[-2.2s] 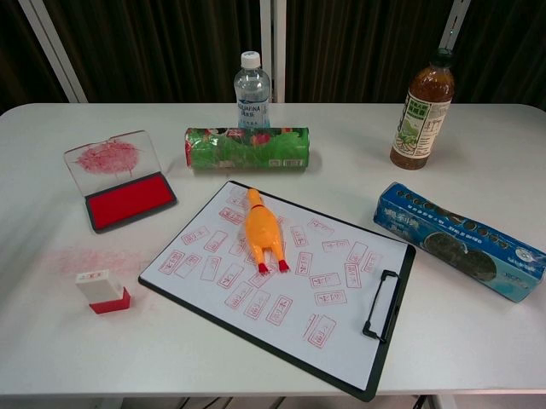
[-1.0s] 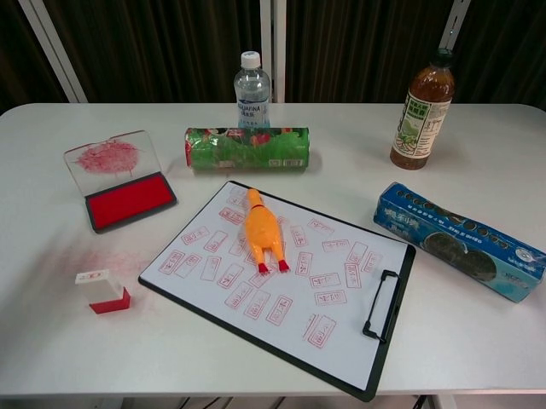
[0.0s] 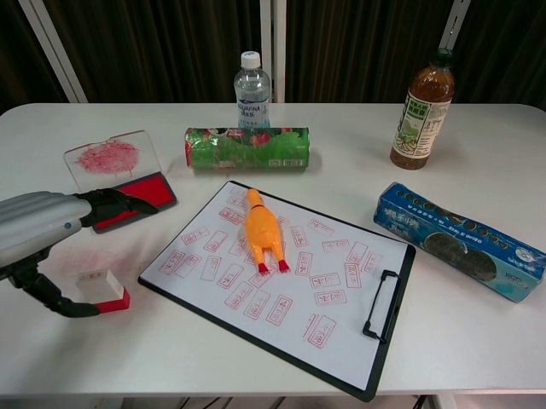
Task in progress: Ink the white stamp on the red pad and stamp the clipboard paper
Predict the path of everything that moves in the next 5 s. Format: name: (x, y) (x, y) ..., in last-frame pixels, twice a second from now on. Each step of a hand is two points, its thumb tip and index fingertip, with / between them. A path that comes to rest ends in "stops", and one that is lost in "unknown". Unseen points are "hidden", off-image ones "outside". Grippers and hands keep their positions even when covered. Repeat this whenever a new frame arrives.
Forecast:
silver and black robot hand: (99, 310)/(157, 211) (104, 305)/(157, 209) (95, 296)/(143, 204) (94, 293)/(139, 211) (92, 285)/(125, 242) (87, 288)/(118, 255) (87, 293)/(112, 267) (87, 296)/(108, 273) (89, 294)/(103, 276) (92, 290)/(99, 275) (94, 287)/(96, 272)

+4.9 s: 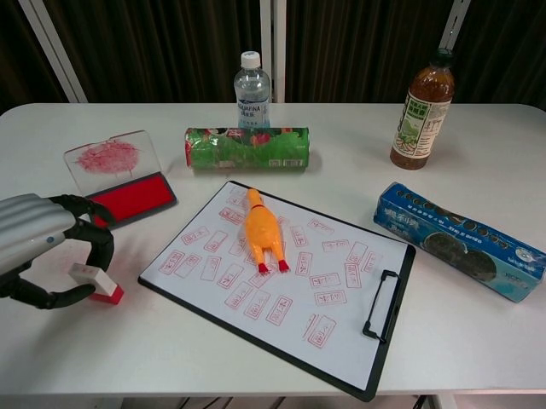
white stamp with red base: (97, 284) (98, 279) (92, 240) (81, 193) (118, 180) (129, 186) (128, 185) (133, 175) (154, 192) (185, 255) (197, 268)
silver and black robot hand: (94, 288)/(96, 273) (96, 281)/(96, 268) (92, 240)/(89, 226) (83, 191)/(78, 176) (121, 178)/(114, 164) (133, 185)/(125, 170) (134, 186)/(125, 170) (138, 175)/(129, 158) (158, 193)/(151, 174) (187, 258)/(185, 238) (198, 273)/(198, 255)

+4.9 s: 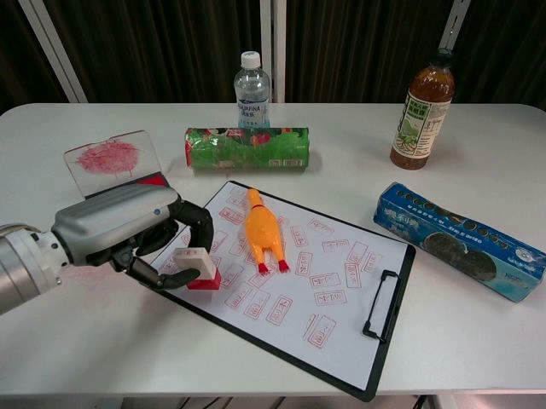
white stamp with red base: (197, 268) (197, 268) (192, 272) (191, 276) (192, 278) (193, 279) (195, 259) (124, 222) (51, 225) (54, 239) (53, 245)
silver and black robot hand: (199, 273)/(198, 255) (197, 272)/(199, 254) (191, 276)/(194, 258) (190, 281)/(193, 263) (192, 282)/(196, 264) (193, 284)/(197, 266) (195, 263)/(199, 245) (125, 224)/(126, 204) (53, 225)/(50, 207) (55, 239)/(53, 222) (55, 246)/(53, 229)

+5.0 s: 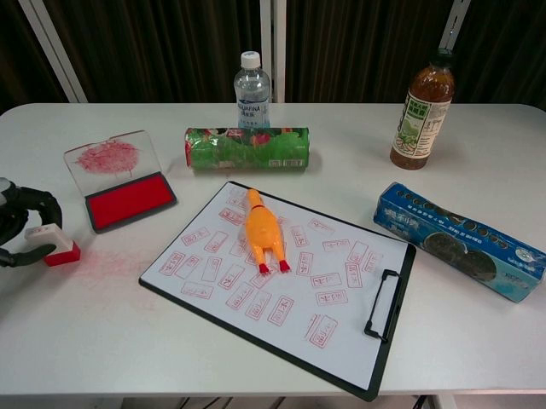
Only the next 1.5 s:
silver and black robot hand: (55, 246)/(53, 229) (49, 261)/(62, 228) (23, 245)/(26, 204) outside

